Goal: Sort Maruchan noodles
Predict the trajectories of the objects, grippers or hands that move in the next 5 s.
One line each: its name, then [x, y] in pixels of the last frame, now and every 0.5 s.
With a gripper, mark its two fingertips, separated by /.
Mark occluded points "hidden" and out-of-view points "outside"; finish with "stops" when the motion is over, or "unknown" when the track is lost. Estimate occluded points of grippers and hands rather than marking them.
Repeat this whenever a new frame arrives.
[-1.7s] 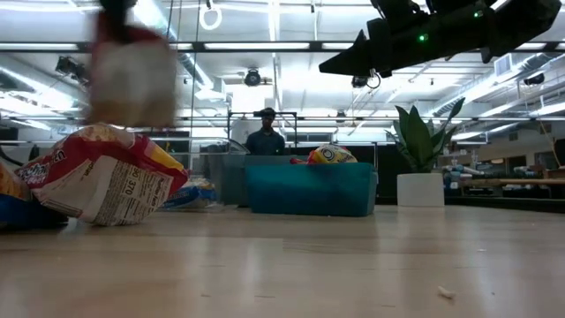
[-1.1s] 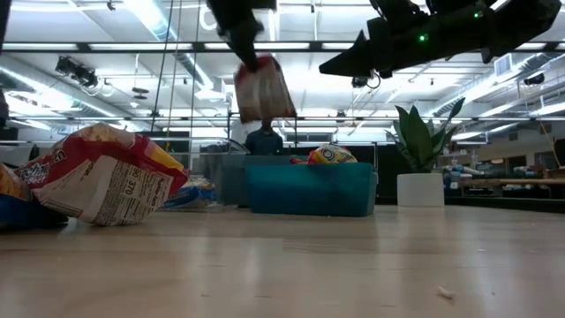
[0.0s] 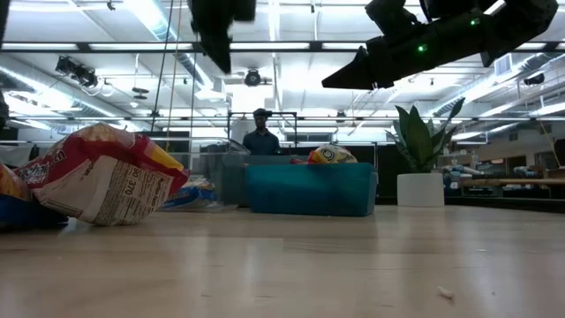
red ramen packet: [102, 175] [102, 175] [141, 144] [190, 105] [239, 67] [250, 98] [251, 147] [251, 156] stops
robot's left gripper: [229, 73]/[229, 66] [202, 47]/[199, 27] [162, 134]/[155, 128] [133, 152]/[131, 152] [240, 40]/[240, 40] [267, 80]/[267, 80] [243, 139]/[243, 141] [229, 75]/[225, 64] [133, 79]/[116, 63] outside outside

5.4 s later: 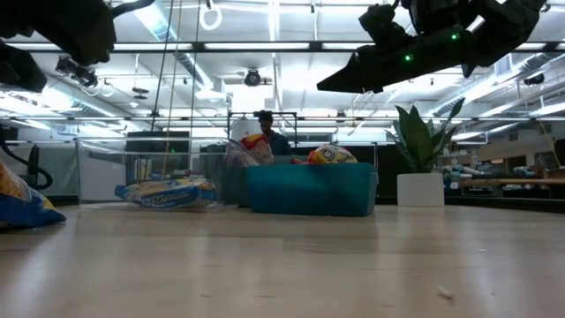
blue ramen packet: [11, 198] hidden [140, 67] [133, 111] [129, 147] [129, 171] [127, 174] stops
robot's left gripper: outside outside [153, 38]/[153, 38] [147, 102]/[147, 102] [144, 134]/[144, 134] [163, 148]/[163, 148] [177, 141]/[179, 142] [160, 108]/[160, 99] [93, 133]/[80, 123] [54, 181]/[31, 179] outside

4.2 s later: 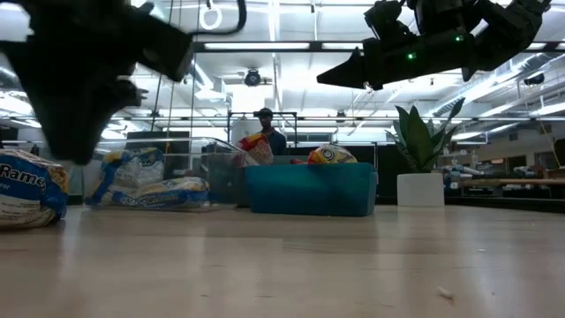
blue ramen packet: [16, 189] [15, 189] [15, 190] [14, 190] [18, 187] [44, 146] [96, 96] [147, 117] [198, 137] [198, 148] [185, 157]
blue ramen packet: [160, 193] [160, 193] [160, 193] [160, 193] [160, 193] [160, 193] [160, 193] [160, 193] [160, 193] [153, 194] [144, 195]
clear plastic bin: [162, 174] [162, 174] [162, 174] [162, 174] [162, 174] [162, 174] [162, 174] [162, 174] [162, 174] [155, 174] [148, 173]
robot's left gripper: [82, 162]/[62, 155] [45, 168]/[29, 164] outside outside outside outside [151, 34]/[151, 34] [217, 60]/[217, 60] [174, 123]/[174, 123] [130, 151]/[130, 153] [152, 92]/[153, 88]

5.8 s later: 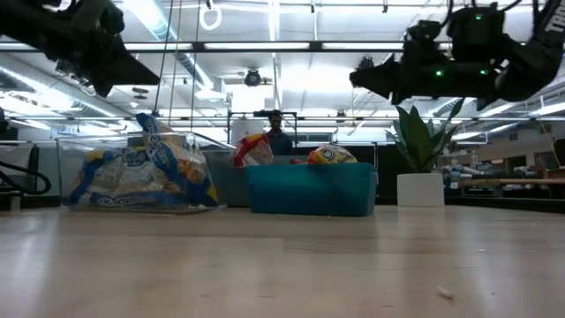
robot's right gripper: [348, 76]/[349, 78] [386, 93]/[386, 95] [391, 71]/[390, 73] stops

